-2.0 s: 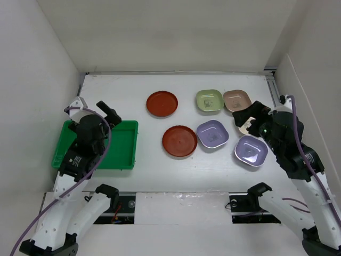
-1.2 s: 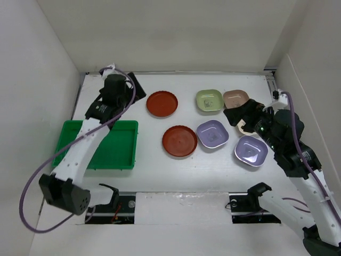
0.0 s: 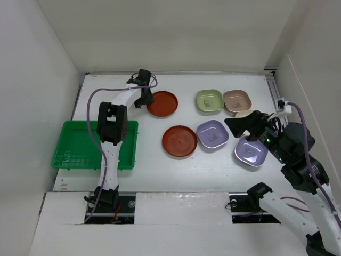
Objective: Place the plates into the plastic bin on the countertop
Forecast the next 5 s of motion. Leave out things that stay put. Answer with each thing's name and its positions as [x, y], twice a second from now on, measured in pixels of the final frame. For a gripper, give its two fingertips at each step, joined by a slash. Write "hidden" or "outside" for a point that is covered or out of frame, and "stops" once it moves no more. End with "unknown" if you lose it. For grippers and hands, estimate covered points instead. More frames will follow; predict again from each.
red round plate: [162, 103] [158, 94] [134, 88] [121, 121] [116, 140] [116, 144] stops
red round plate: [180, 141] [180, 141] [180, 141] [180, 141] [180, 141] [180, 141] [180, 141] [179, 141] [179, 141] [178, 138] [165, 122]
robot's left gripper: [142, 107]/[148, 104] [143, 97]/[144, 97] [116, 99]/[116, 99] [97, 143]/[97, 142] [104, 151]/[106, 147] [100, 133]/[111, 116] [167, 112]/[186, 108] [156, 125]/[174, 122] [153, 140]/[169, 136] [158, 139]/[161, 138] [157, 115]/[158, 115]
robot's right gripper: [226, 119]/[240, 120] [227, 118]/[242, 120] [225, 120]/[239, 121] [219, 127]/[232, 125] [217, 129]/[229, 126] [217, 125]/[231, 124] [220, 120]/[235, 121] [224, 120]/[240, 122] [221, 122]/[237, 124] stops

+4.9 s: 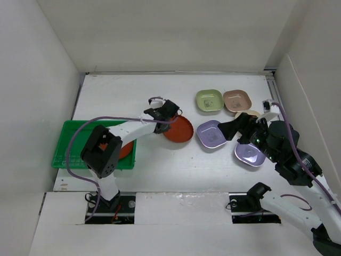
red round plate: [178, 129] [123, 97] [120, 117] [118, 130] [116, 140] [116, 143] stops
purple square plate: [213, 134] [213, 134] [213, 134] [213, 134] [213, 134] [213, 134] [213, 134] [212, 134] [200, 133] [134, 110] [114, 122]
robot's left gripper: [161, 129]/[161, 128] [107, 107]/[107, 107] [97, 135]/[98, 135] [102, 142]/[102, 141] [106, 147]/[107, 145] [99, 145]/[109, 126] [162, 116]/[181, 110] [187, 130]/[202, 129] [190, 130]/[191, 130] [116, 108]/[116, 108] [100, 139]/[100, 138]
robot's right gripper: [219, 124]/[235, 125] [216, 123]/[232, 124] [212, 122]/[227, 121] [214, 123]/[228, 122] [214, 125]/[228, 123] [214, 125]/[227, 122] [220, 116]/[236, 120] [240, 112]/[256, 121] [243, 114]/[258, 122] [226, 116]/[241, 120] [219, 119]/[233, 120]

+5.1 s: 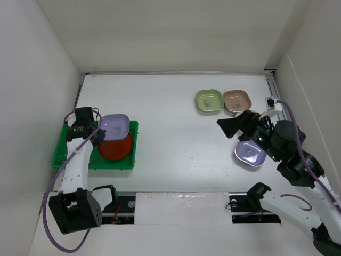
purple square plate: [114, 127] [115, 141] [115, 143] [115, 143] [115, 143] [115, 143] [115, 143] [115, 143] [115, 143] [115, 143] hidden
green square plate: [210, 100] [210, 100] [210, 100] [205, 101] [197, 102] [182, 101] [118, 105] [108, 122] [115, 140] [115, 143] [115, 143]
robot's left gripper: [101, 139]/[102, 138] [97, 143]/[109, 126] [161, 90]/[178, 82] [184, 103]/[199, 98] [195, 105]/[198, 104] [169, 103]/[169, 103] [105, 117]/[105, 117] [101, 137]/[101, 137] [107, 153]/[108, 149] [103, 145]/[111, 127] [173, 104]/[191, 96]
robot's right gripper: [218, 120]/[233, 120] [219, 120]/[234, 120] [225, 111]/[242, 115] [226, 112]/[243, 117] [229, 114]/[245, 119] [230, 117]/[245, 121] [219, 122]/[234, 123] [216, 125]/[230, 124] [216, 130]/[228, 127] [217, 127]/[230, 125] [231, 114]/[246, 122]

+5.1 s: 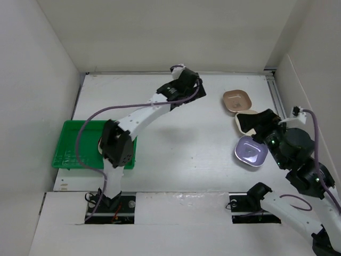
purple square plate: [251, 151] [251, 151] [251, 151] [246, 151] [209, 138] [154, 124] [125, 123] [120, 125] [116, 131] [114, 137] [116, 142]
robot's left gripper: [184, 100]/[202, 93] [212, 117]/[229, 114] [221, 146]/[238, 149] [221, 142]/[233, 145] [209, 143]/[210, 143] [132, 124]/[133, 123] [109, 129]/[109, 129] [102, 135]/[103, 135] [106, 147]/[106, 146] [108, 154]/[108, 149] [103, 147]/[107, 127]
robot's right gripper: [239, 114]/[253, 122] [252, 115]/[264, 126] [252, 116]/[266, 127] [250, 117]/[264, 127] [249, 118]/[263, 127] [234, 118]/[249, 125] [225, 119]/[240, 123] [224, 124]/[236, 124] [225, 129]/[236, 127] [224, 129]/[235, 127] [216, 121]/[230, 123]

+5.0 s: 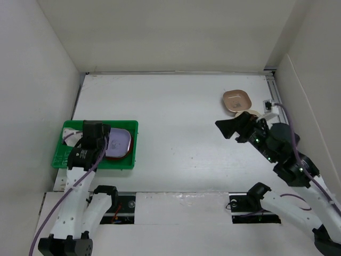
cream square plate: [250, 123] [250, 123] [250, 123] [247, 123] [239, 123] [216, 119] [189, 115] [159, 113] [121, 126] [116, 142] [115, 142]
robot's left gripper: [103, 147]/[107, 127] [132, 111]/[150, 100] [143, 108]/[162, 102] [144, 107]/[163, 101] [144, 106]/[163, 100] [158, 112]/[176, 110] [164, 114]/[166, 114] [139, 111]/[140, 111] [109, 142]/[109, 142] [108, 162]/[110, 143] [117, 119]/[130, 103]
robot's right gripper: [216, 121]/[230, 123] [235, 107]/[247, 120] [252, 120]/[261, 134] [251, 127]/[256, 134] [251, 131]/[251, 131] [212, 126]/[212, 126] [194, 119]/[194, 119] [194, 111]/[211, 117] [191, 121]/[207, 125] [190, 118]/[205, 121] [209, 108]/[224, 116]

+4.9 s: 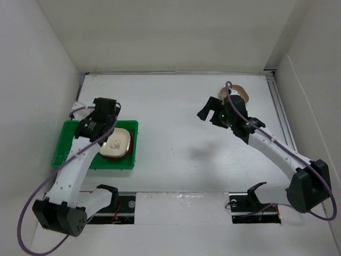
brown square plate: [234, 96] [234, 96] [234, 96] [230, 97] [208, 103] [197, 106] [159, 107] [120, 117] [116, 140] [115, 141] [114, 142]
robot's left gripper: [105, 130]/[114, 111] [160, 114]/[179, 108] [160, 113]/[179, 109] [162, 113]/[181, 110] [175, 102]/[194, 100] [177, 108]/[186, 108] [154, 110]/[155, 110] [106, 134]/[106, 134] [113, 154]/[113, 153] [105, 141]/[113, 121] [75, 135]/[93, 123]
robot's right gripper: [199, 114]/[214, 119] [243, 95]/[254, 108] [241, 98]/[249, 106] [242, 104]/[243, 104] [228, 107]/[228, 107] [215, 104]/[215, 104] [203, 105]/[219, 108] [176, 130]/[192, 128] [180, 131]/[196, 128] [185, 129]/[201, 127] [216, 119]/[235, 119]

